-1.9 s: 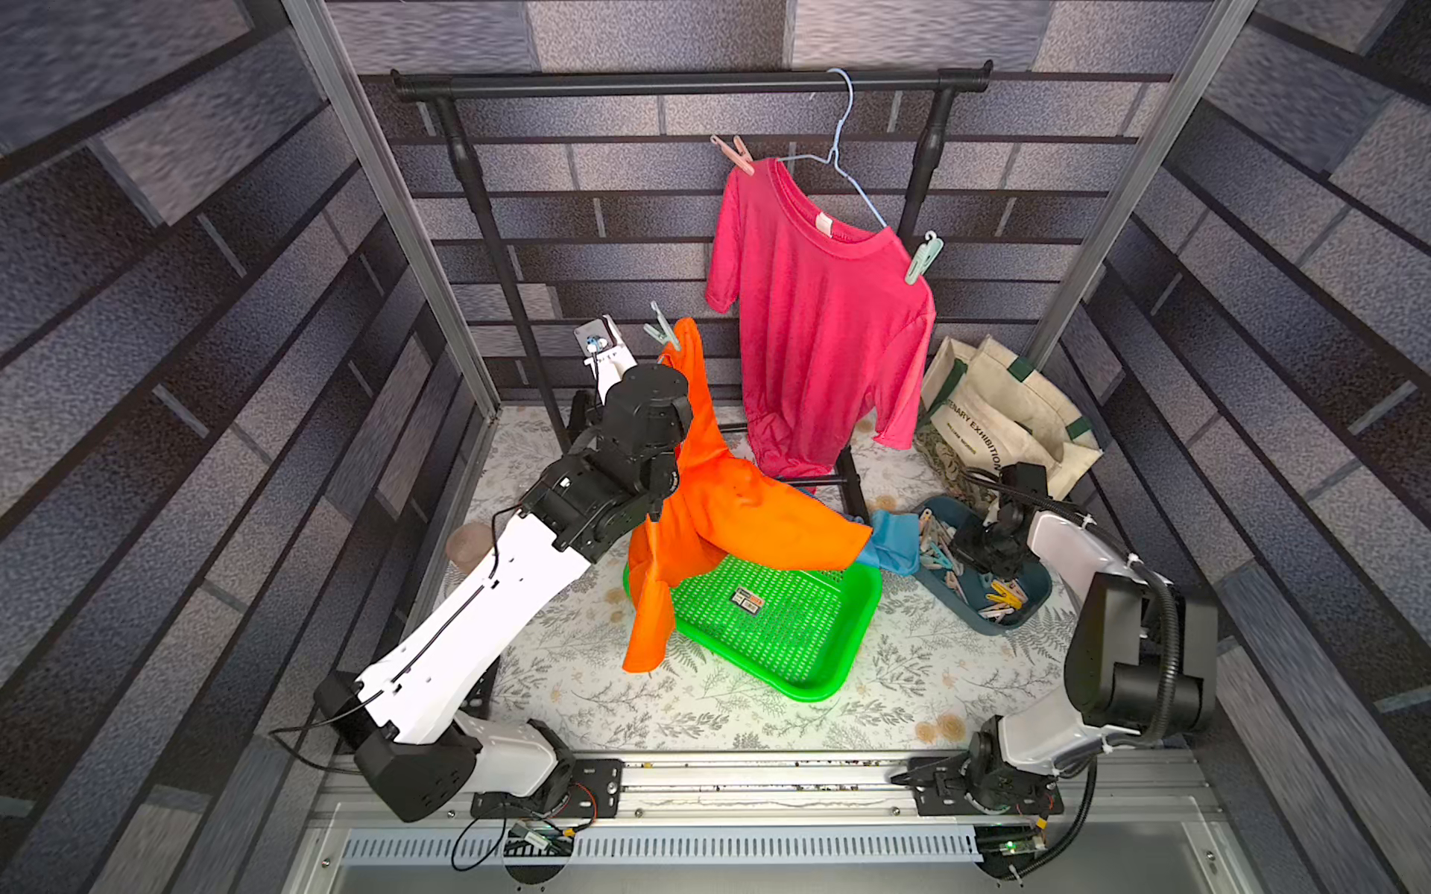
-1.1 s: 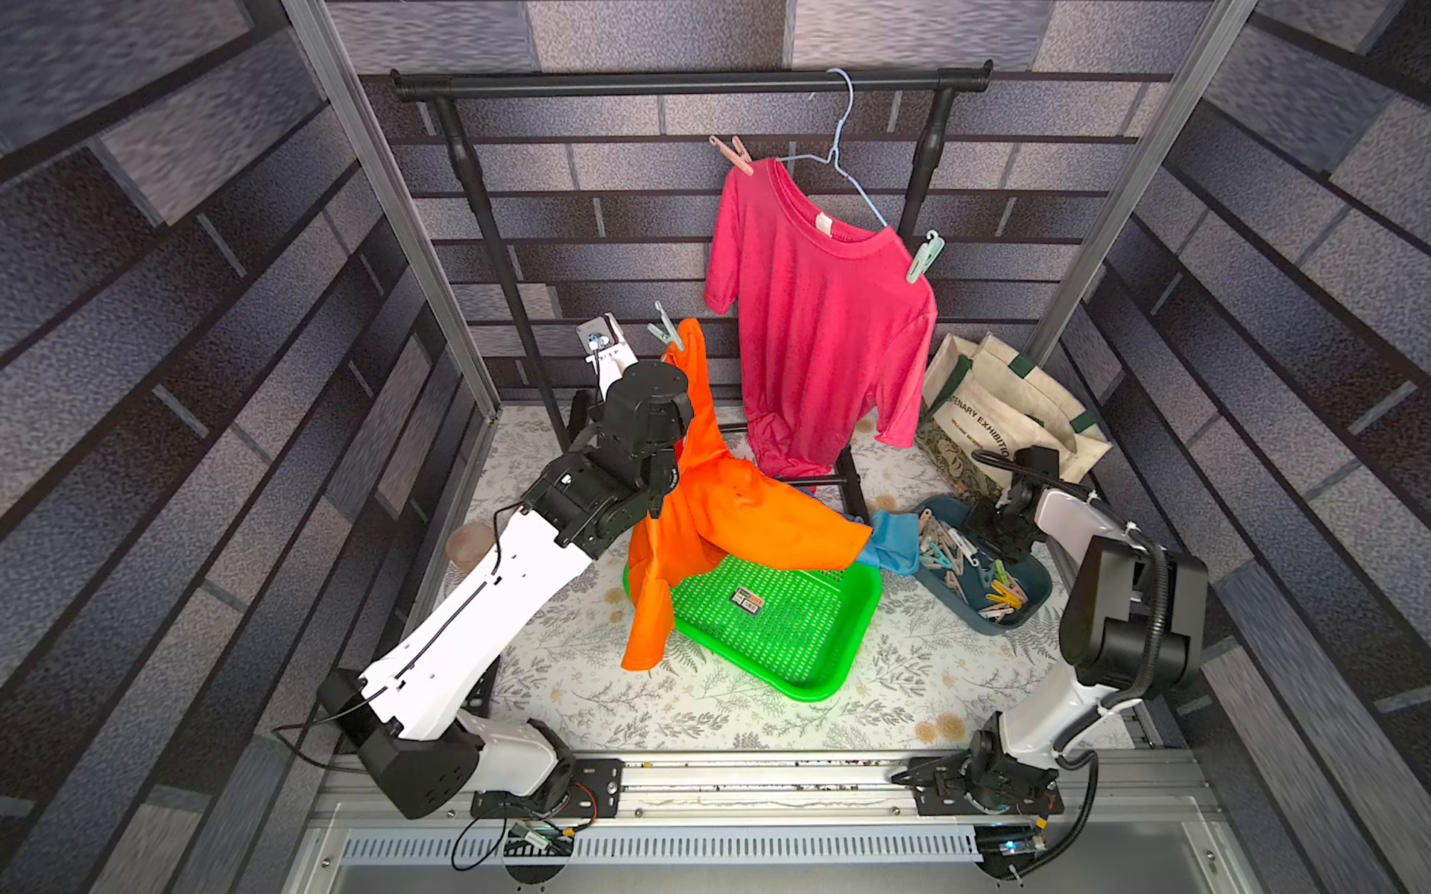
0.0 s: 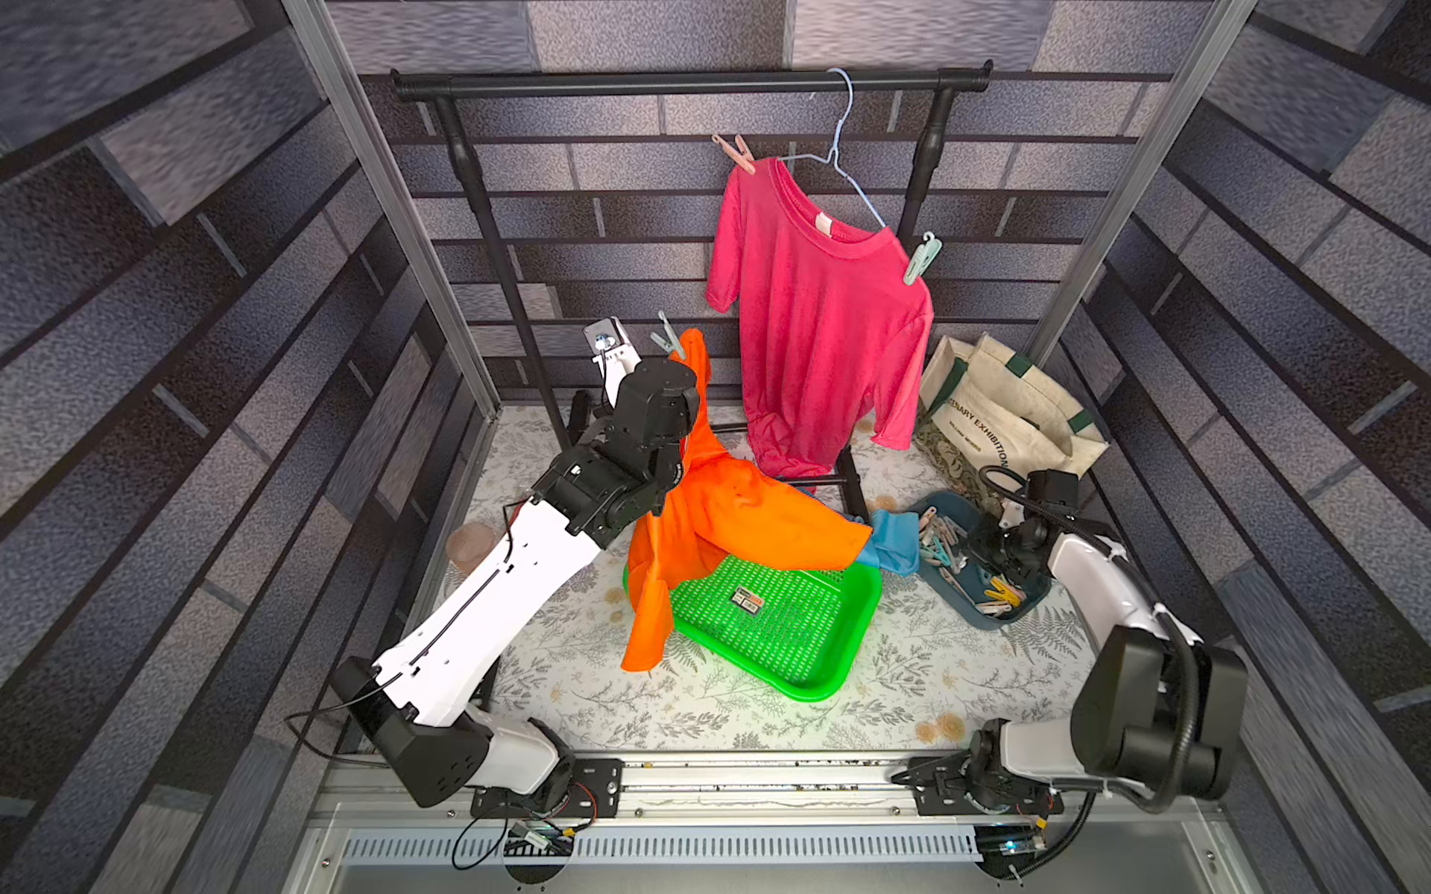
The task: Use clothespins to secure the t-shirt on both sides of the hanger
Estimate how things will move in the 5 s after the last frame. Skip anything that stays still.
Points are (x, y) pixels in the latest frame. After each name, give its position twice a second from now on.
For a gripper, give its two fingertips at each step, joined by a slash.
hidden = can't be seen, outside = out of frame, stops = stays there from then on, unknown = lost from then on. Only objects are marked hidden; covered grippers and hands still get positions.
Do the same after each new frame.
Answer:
mint green clothespin: (669, 337) (657, 337) (653, 340) (650, 343) stops
robot's right gripper: (962, 550)/(965, 552) (915, 625)/(917, 626) (888, 653)/(915, 663) (929, 658)/(930, 658) (893, 667)/(893, 667) (877, 613)/(903, 622) (904, 639)/(905, 639) (889, 668)/(894, 670) (871, 647)/(903, 661) (876, 637)/(900, 646) (888, 635)/(895, 637)

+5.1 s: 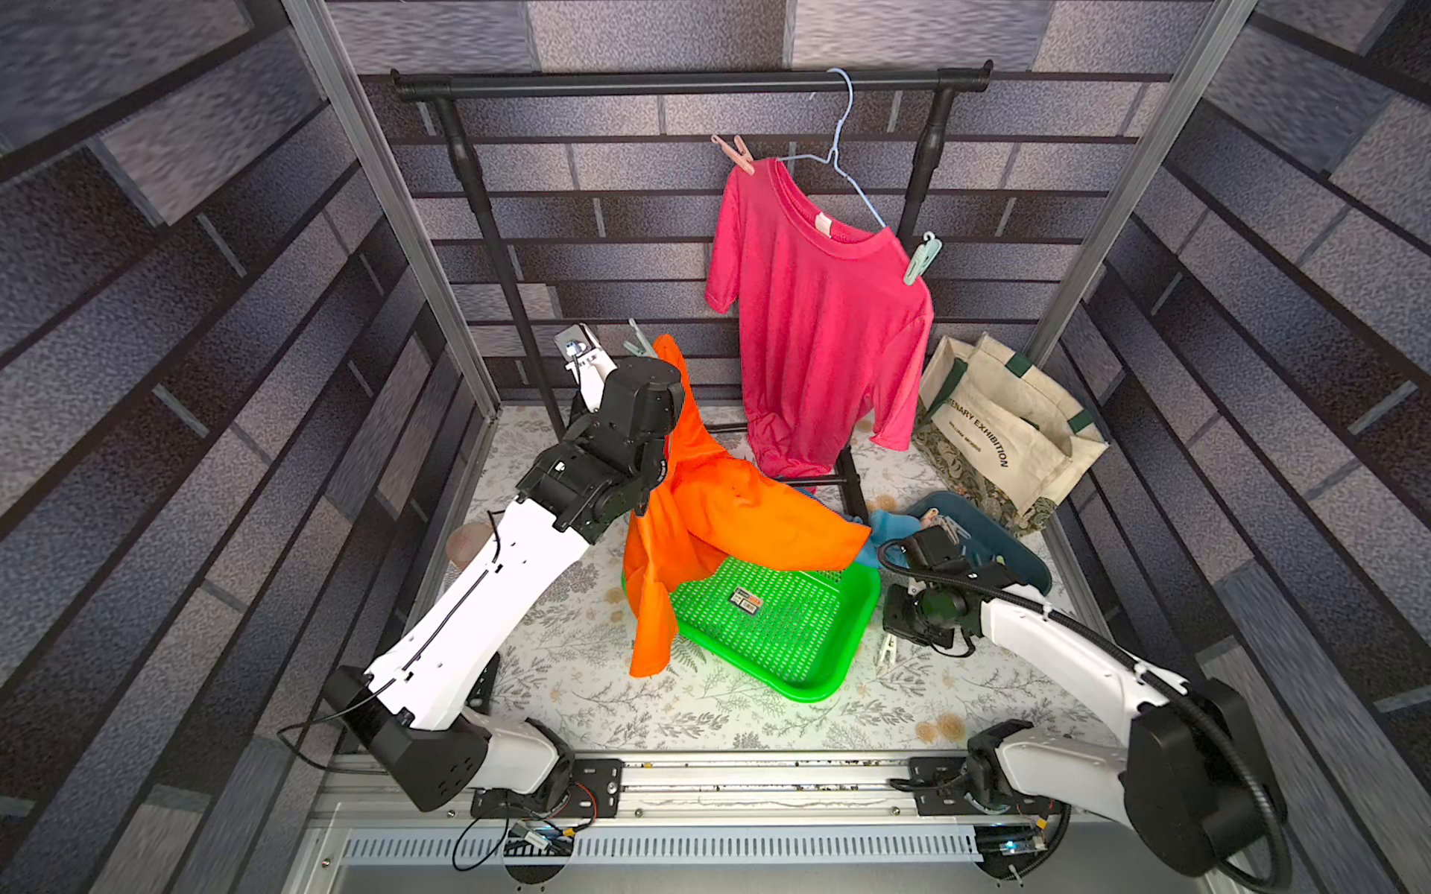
orange t-shirt: (715, 507) (721, 511) (722, 511) (721, 510) (721, 510) (720, 510) (708, 510) (696, 510) (695, 525) (698, 545) (698, 552)
white wire hanger: hidden hidden hidden hidden hidden hidden hidden (655, 418) (663, 450) (673, 489) (680, 492)
mint green clothespin: (642, 344) (613, 350) (609, 351) (614, 350) (620, 350) (623, 350) (653, 352) (692, 357) (736, 405) (780, 465) (791, 478)
white clothespin: (888, 648) (895, 574) (810, 515) (721, 480) (682, 477) (673, 481) (642, 494) (608, 507) (579, 521) (550, 534) (555, 534)
robot's left gripper: (612, 380)/(616, 378) (595, 390)/(598, 388) (598, 386)/(601, 383) (605, 385)/(607, 382) (612, 384)/(614, 382) (615, 386)/(617, 383) (614, 387)/(616, 385) (628, 386)/(631, 385) (674, 415)/(677, 416) (681, 448)/(684, 450) (689, 452)/(691, 454)
robot's right gripper: (889, 626)/(895, 628) (910, 549)/(915, 550) (810, 502)/(815, 501) (719, 453)/(724, 451) (687, 458)/(692, 457) (682, 461)/(686, 459) (640, 503)/(666, 488) (724, 512)/(759, 474) (793, 480)/(809, 461) (813, 480)/(824, 455) (805, 509)/(805, 508)

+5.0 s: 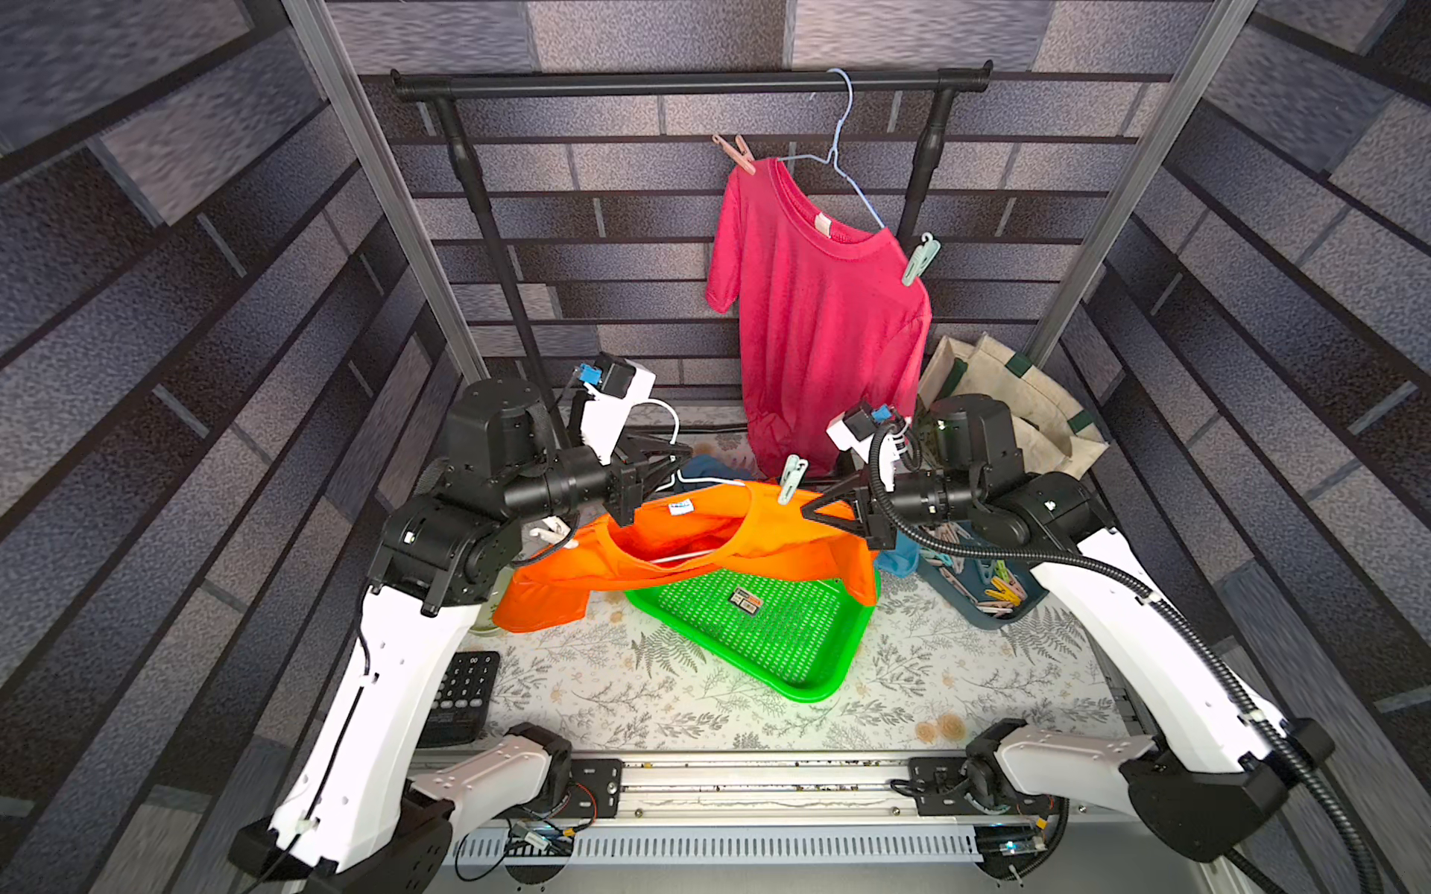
orange t-shirt: (698, 552) (756, 519) (782, 381) (764, 335) (739, 317) stops
white wire hanger: (680, 492) (724, 438) (775, 211) (752, 171) (719, 177) stops
mint green clothespin: (791, 478) (818, 449) (863, 254) (830, 221) (786, 231) (783, 241) stops
white clothespin: (555, 534) (655, 425) (694, 184) (681, 146) (658, 156) stops
blue t-shirt: (798, 519) (798, 519) (798, 519) (798, 519) (798, 519) (798, 519) (798, 519) (799, 518) (803, 516) (756, 503) (736, 581)
white wire hanger: hidden hidden hidden hidden hidden hidden hidden hidden hidden (762, 478) (738, 561)
robot's left gripper: (689, 452)/(691, 454) (572, 376)/(645, 379) (519, 402)/(594, 390) (531, 417)/(605, 407) (570, 422)/(639, 417) (623, 454)/(680, 450) (663, 479)/(705, 457) (695, 474)/(700, 470) (706, 440)/(708, 438) (665, 426)/(668, 424) (613, 565)/(643, 540)
robot's right gripper: (805, 509)/(805, 508) (829, 485)/(830, 485) (861, 315)/(862, 314) (817, 220)/(818, 220) (768, 263)/(799, 264) (824, 414)/(859, 409) (841, 471)/(879, 464) (844, 483)/(882, 475) (850, 489)/(889, 481) (868, 495)/(908, 488) (838, 512)/(869, 506)

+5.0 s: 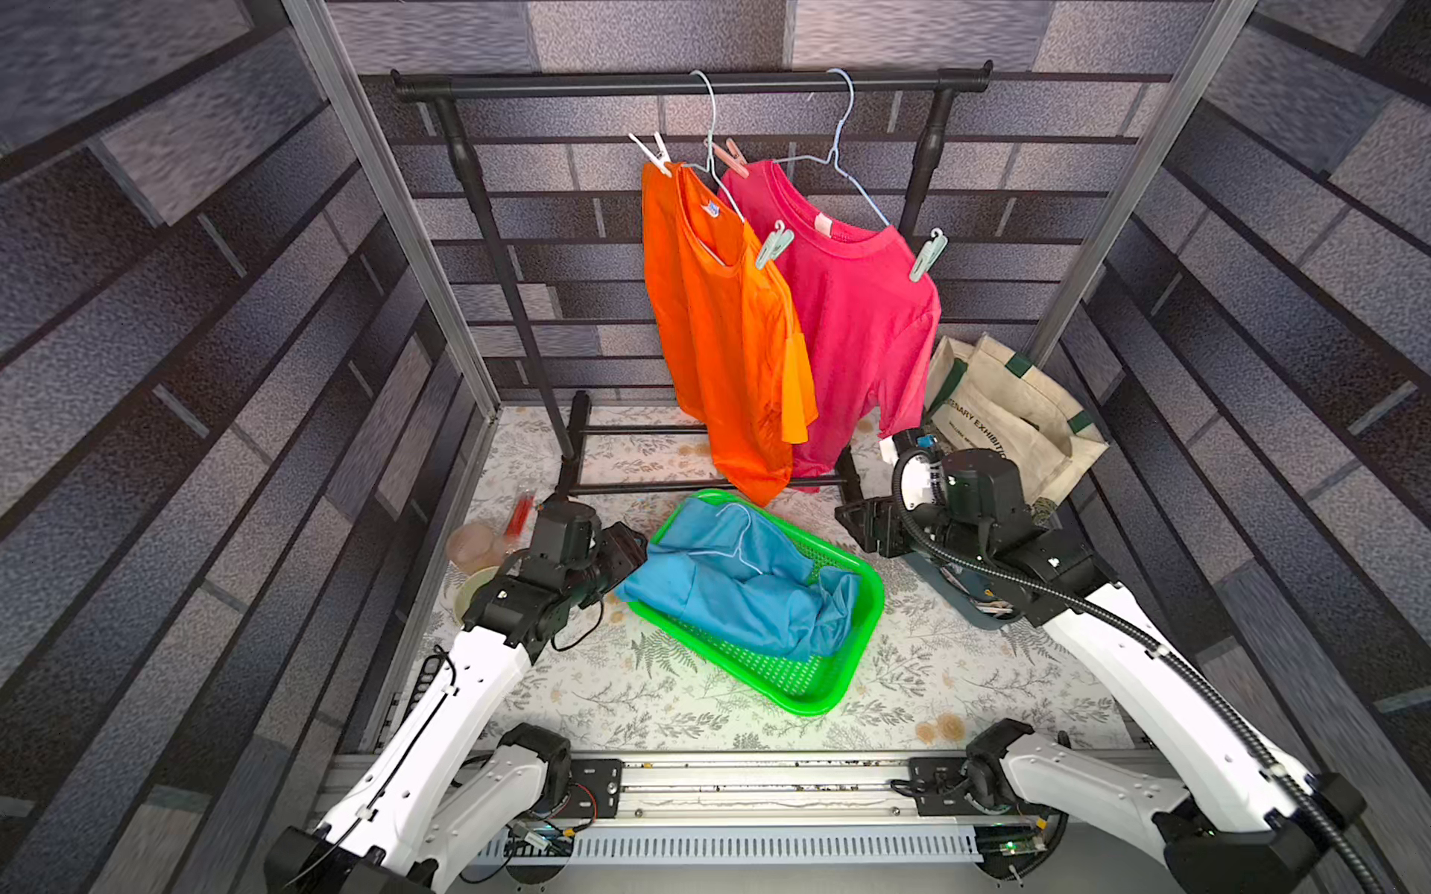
robot's left gripper: (613, 565)/(643, 540) (604, 514)/(659, 497) (713, 548)/(734, 551) (725, 560)/(742, 563) (724, 554)/(736, 555) (729, 551)/(735, 551) (716, 511)/(717, 511) (701, 504)/(729, 505) (726, 558)/(736, 560) (723, 554)/(743, 558) (712, 541)/(727, 542)
robot's right gripper: (838, 512)/(869, 506) (852, 512)/(884, 508) (881, 535)/(907, 535) (892, 536)/(913, 535) (900, 534)/(921, 534) (932, 511)/(957, 513) (921, 565)/(944, 568) stops

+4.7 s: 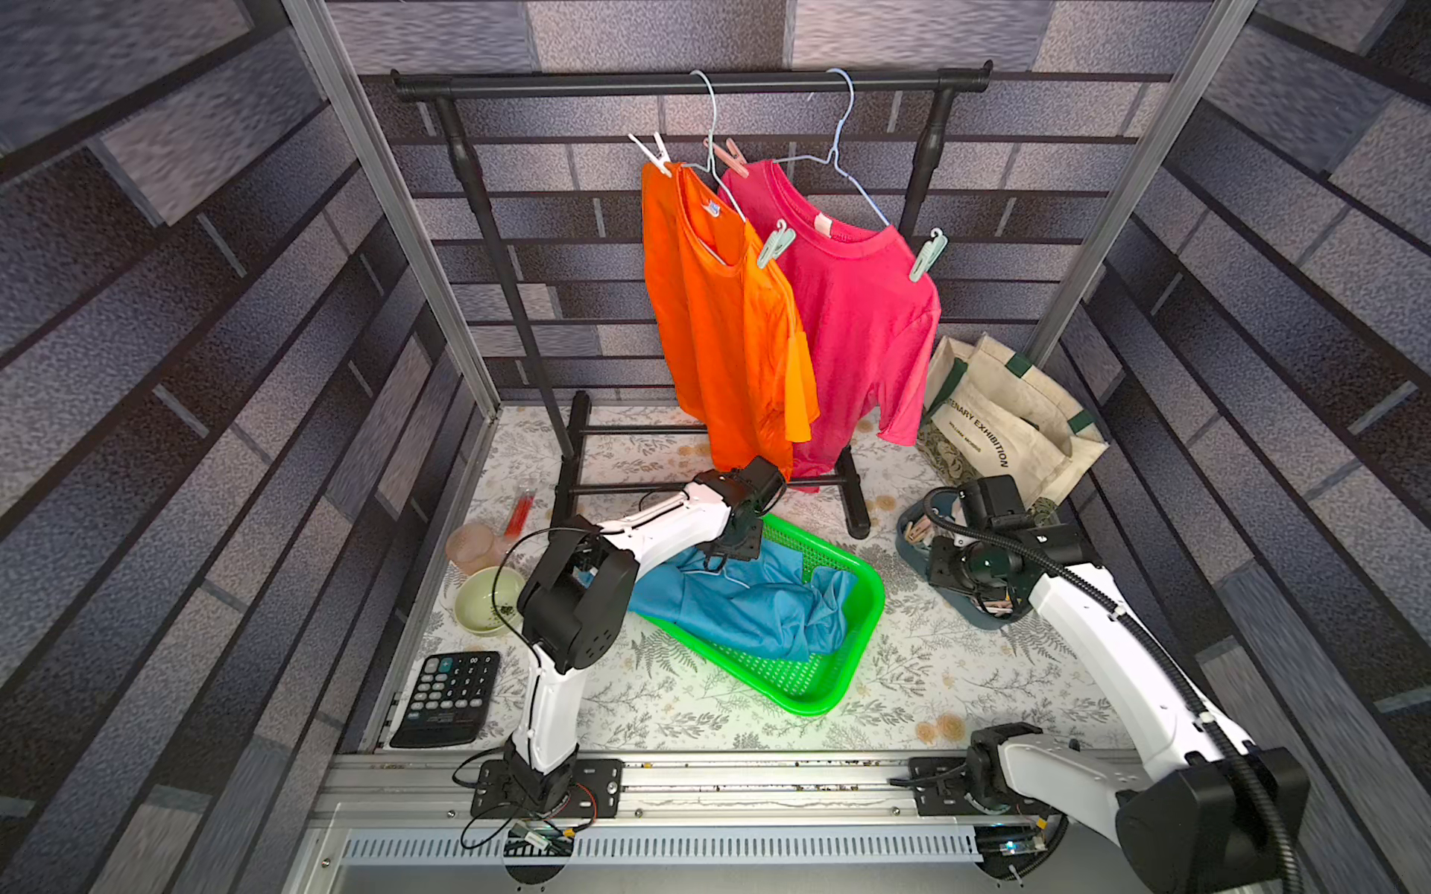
blue t-shirt: (731, 595) (731, 595) (731, 595) (731, 595) (733, 592) (736, 590) (718, 564) (704, 545) (693, 542) stops
white wire hanger: (722, 574) (722, 574) (722, 574) (722, 574) (724, 574) (729, 568) (709, 512) (696, 469) (680, 454) (646, 419) (654, 425)
robot's left gripper: (719, 546)/(737, 549) (716, 552)/(730, 554) (722, 549)/(739, 551) (721, 566)/(737, 567) (719, 567)/(732, 569) (729, 547)/(733, 548) (691, 440)/(695, 439) (685, 422)/(689, 422) (649, 394)/(654, 394) (659, 372)/(664, 373) (660, 376)/(664, 377)
robot's right gripper: (929, 570)/(951, 576) (929, 570)/(951, 576) (931, 570)/(953, 576) (929, 573)/(950, 579) (930, 573)/(952, 579) (934, 573)/(957, 580) (945, 545)/(967, 552) (926, 539)/(945, 545) (935, 541)/(936, 542) (957, 531)/(959, 531) (911, 639)/(912, 640)

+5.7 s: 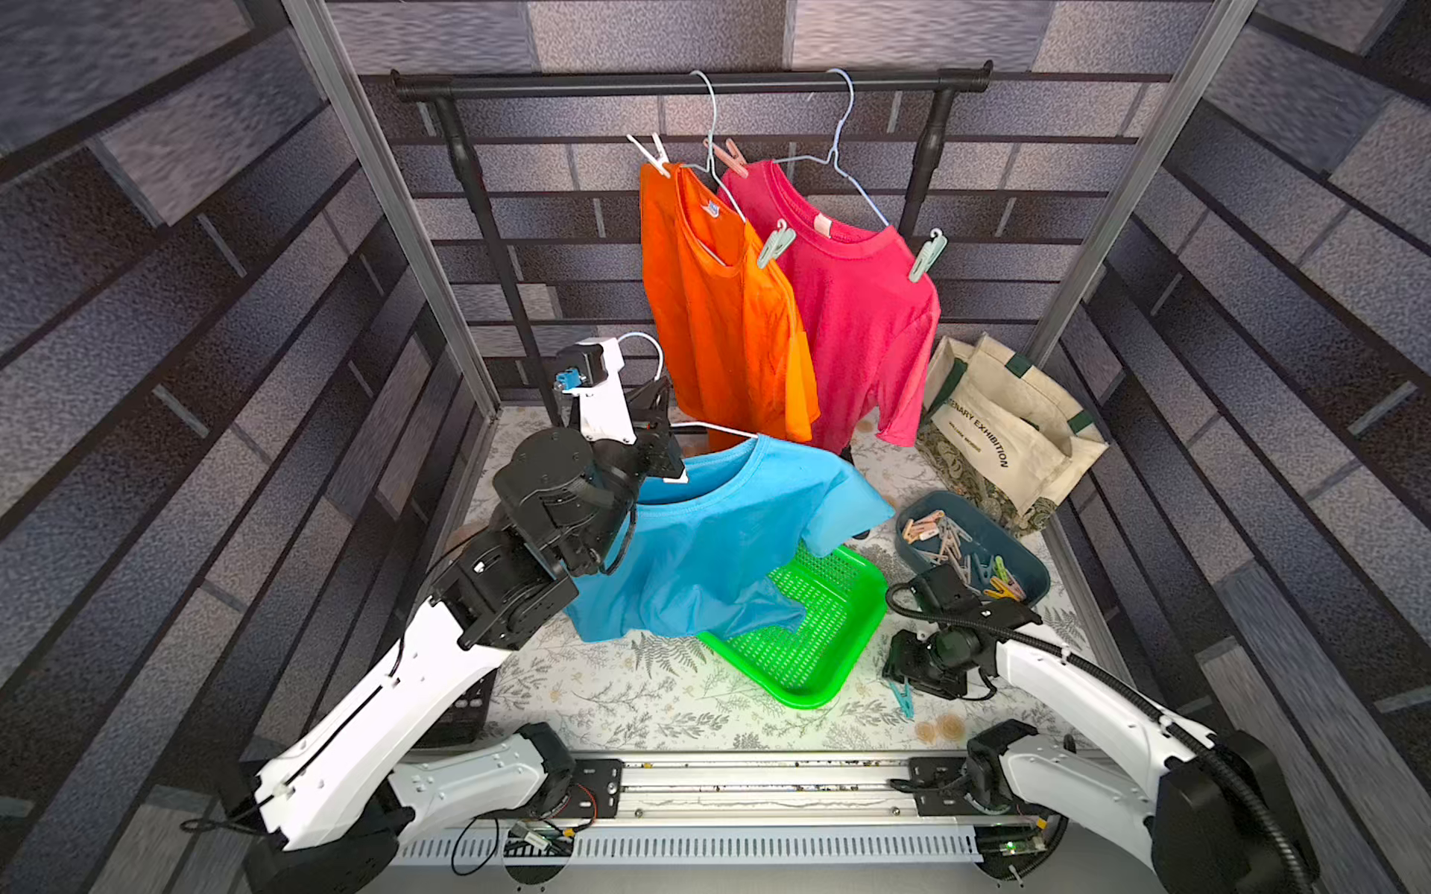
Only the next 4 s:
teal clothespin: (901, 697) (901, 697) (901, 699) (898, 708) (893, 714) (892, 720) stops
robot's right gripper: (884, 675)/(913, 685) (886, 676)/(916, 684) (875, 673)/(906, 684) (866, 685)/(897, 694) (867, 695)/(899, 704) (885, 699)/(893, 702) (882, 689)/(883, 689) (869, 709)/(909, 719) (865, 715)/(894, 723)

